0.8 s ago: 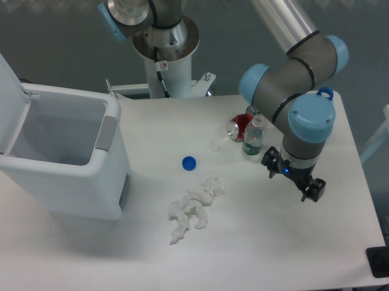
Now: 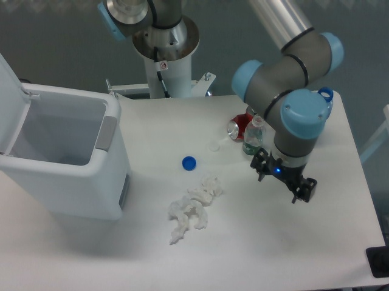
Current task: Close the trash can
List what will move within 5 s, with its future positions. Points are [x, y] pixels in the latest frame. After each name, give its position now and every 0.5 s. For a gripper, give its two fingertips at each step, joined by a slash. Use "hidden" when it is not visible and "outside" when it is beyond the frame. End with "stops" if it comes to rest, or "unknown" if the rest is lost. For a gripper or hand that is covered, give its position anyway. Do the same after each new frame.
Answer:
gripper: [296, 204]/[265, 183] [262, 175]/[231, 157] [190, 159]/[183, 156] [150, 117]/[148, 117] [59, 66]/[59, 66] [16, 41]/[16, 41] outside outside outside outside outside

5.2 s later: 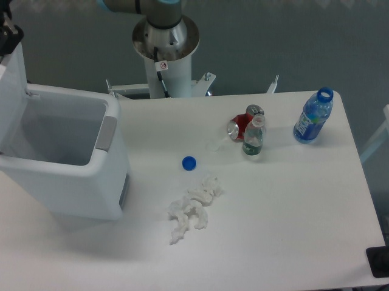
white trash can lid: [9, 98] [14, 100] [26, 109] [35, 115] [44, 121] [47, 124] [48, 125] [49, 126] [50, 127] stops
gripper: outside [8, 78]/[8, 78] [31, 88]/[31, 88] [54, 105]/[54, 105] [67, 123]/[67, 123] [80, 128]/[80, 128] [83, 130]/[83, 130] [89, 132]/[89, 132] [92, 137]/[92, 137] [110, 140]/[94, 134] [185, 145]/[141, 135]

